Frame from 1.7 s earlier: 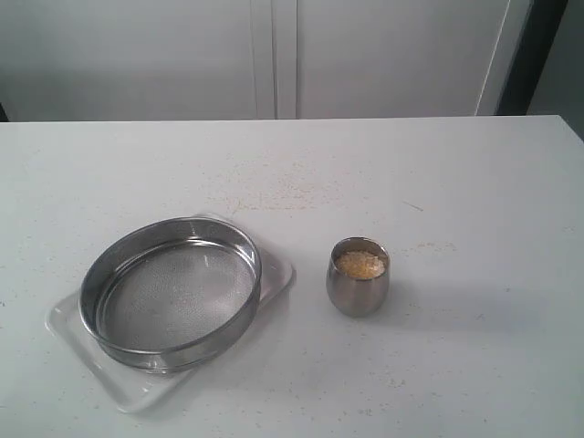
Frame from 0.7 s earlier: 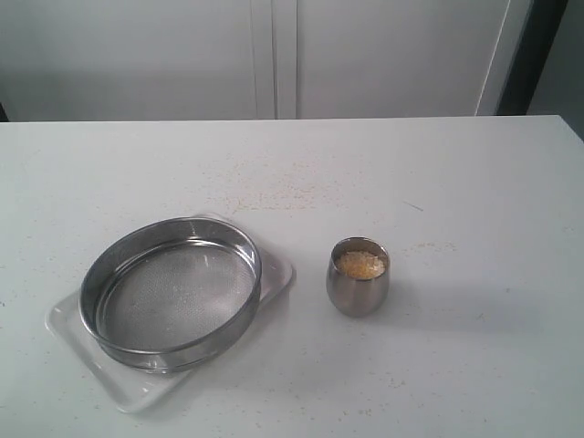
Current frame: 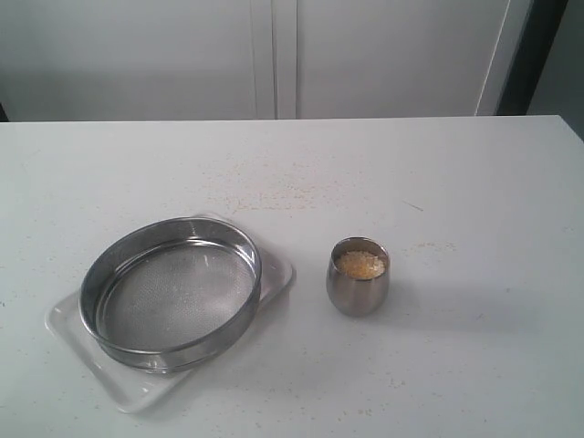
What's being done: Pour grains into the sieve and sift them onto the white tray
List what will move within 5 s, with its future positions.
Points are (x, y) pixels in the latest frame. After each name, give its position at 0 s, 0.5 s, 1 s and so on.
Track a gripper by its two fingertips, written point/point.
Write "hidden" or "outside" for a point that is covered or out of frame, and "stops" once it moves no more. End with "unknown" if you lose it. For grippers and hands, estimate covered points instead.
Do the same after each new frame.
robot's right gripper: outside outside outside outside (581, 226)/(581, 226) (491, 280)/(491, 280) (404, 319)/(404, 319) (374, 325)/(423, 290) (367, 318)/(416, 273) (337, 315)/(379, 267) (322, 291)/(363, 240)

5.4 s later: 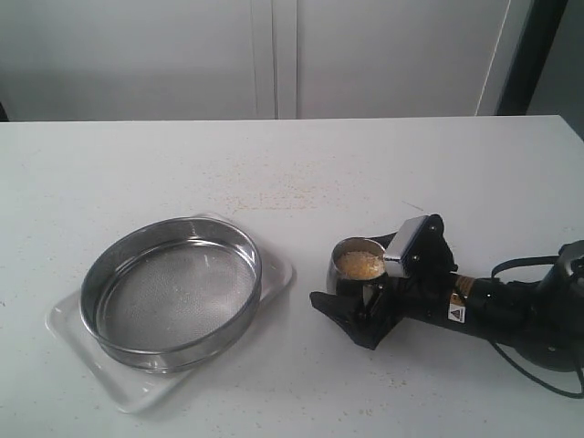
small steel cup: (358, 277) (355, 275) (355, 274) (356, 268) (359, 235) (351, 209) (271, 188) (225, 185) (218, 200) (217, 214) (217, 223)
yellow and white grains: (360, 266) (357, 265) (357, 264) (358, 258) (362, 226) (355, 202) (273, 186) (228, 180) hidden hidden hidden
robot's right gripper: (313, 297)/(352, 246) (317, 297)/(349, 256) (319, 295)/(349, 258) (321, 290)/(350, 251) (322, 256)/(354, 217) (321, 235)/(354, 194) (228, 221)/(264, 171) (202, 219)/(238, 165) (206, 226)/(231, 168) (220, 246)/(226, 185) (221, 248)/(215, 187)

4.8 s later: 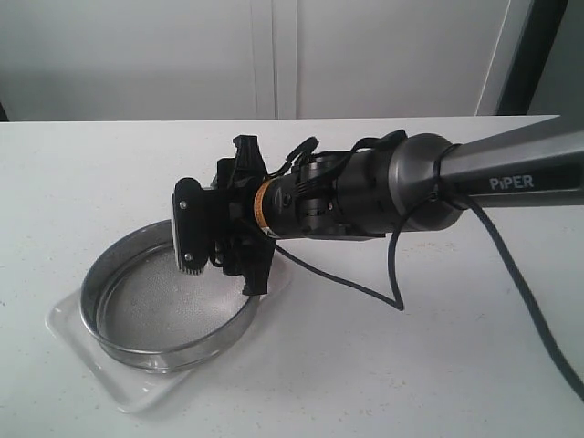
small steel cup: (217, 222) (216, 225) (213, 229) (210, 231) (207, 233) (204, 234) (191, 239) (178, 238) (171, 231) (165, 229) (159, 228)
yellow and white grains: hidden hidden (189, 311) (190, 312) (190, 313) (191, 314) (192, 316) (190, 317) (184, 318) (180, 318) (176, 318)
robot's right gripper: (219, 248)/(216, 187) (224, 247)/(211, 187) (226, 250)/(209, 192) (222, 252)/(200, 195) (223, 251)/(198, 195) (222, 251)/(197, 195) (207, 258)/(181, 202) (199, 264)/(167, 209) (189, 253)/(158, 199) (189, 246)/(154, 195) (177, 244)/(140, 193)

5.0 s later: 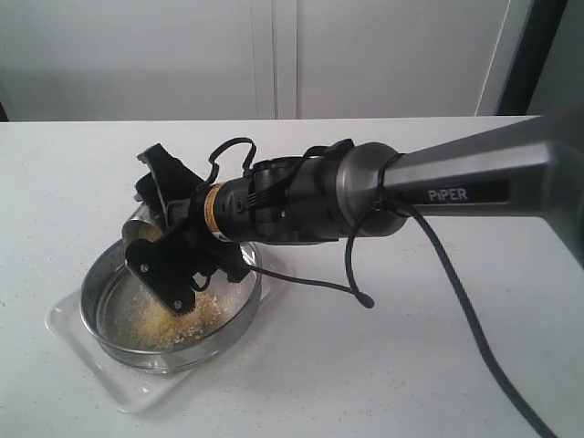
small steel cup: (159, 228) (165, 230) (171, 232) (190, 224) (198, 214) (224, 193) (232, 198) (231, 199) (226, 200) (213, 202) (183, 195)
yellow and white grains: (176, 318) (174, 318) (172, 318) (180, 312) (182, 308) (184, 301) (190, 297) stops
round metal sieve: (171, 294) (171, 294) (171, 294) (180, 292) (183, 288) stops
white rectangular tray: (170, 308) (170, 308) (170, 308) (178, 305) stops
robot's right gripper: (177, 244)/(140, 193) (179, 252)/(142, 204) (192, 247)/(156, 202) (217, 238)/(183, 193) (223, 232)/(191, 186) (252, 213)/(221, 165) (271, 218)/(242, 168) (270, 234)/(237, 182) (248, 242)/(219, 187) (236, 228)/(201, 178) (206, 215)/(167, 164)

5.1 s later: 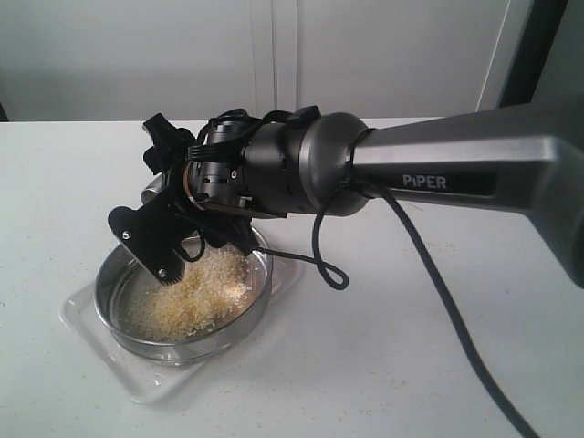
small steel cup: (177, 193) (177, 193) (198, 203) (194, 205) (192, 204) (191, 201) (184, 200) (175, 198) (165, 190) (168, 189) (179, 192)
robot's right gripper: (206, 215)/(168, 164) (205, 215)/(168, 164) (232, 221)/(187, 180) (225, 226)/(176, 191) (222, 209)/(168, 182) (222, 190)/(163, 176) (210, 190)/(150, 179) (201, 198)/(143, 175) (177, 217)/(157, 159) (148, 223)/(158, 161) (139, 206)/(177, 155)

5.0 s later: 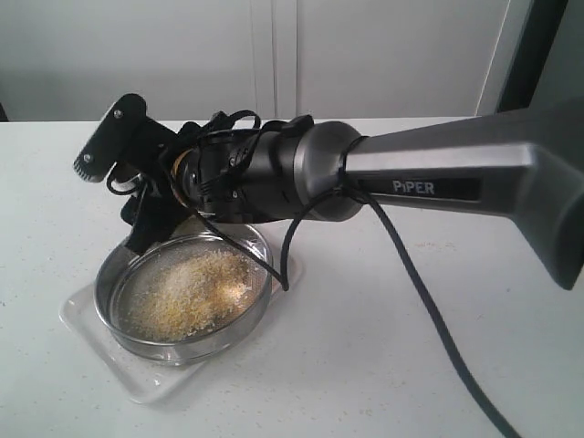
small steel cup: (179, 192) (208, 180) (237, 168) (266, 157) (342, 137) (347, 127) (360, 151) (374, 175) (387, 197) (397, 213) (407, 228)
robot's right gripper: (139, 206)/(177, 155) (134, 200)/(191, 161) (189, 171)/(245, 147) (218, 188)/(259, 163) (294, 138)/(336, 145) (300, 122)/(342, 134) (368, 137)/(428, 132) (330, 172)/(387, 159) (350, 206)/(404, 196) (355, 234)/(408, 223) (375, 231)/(429, 225)

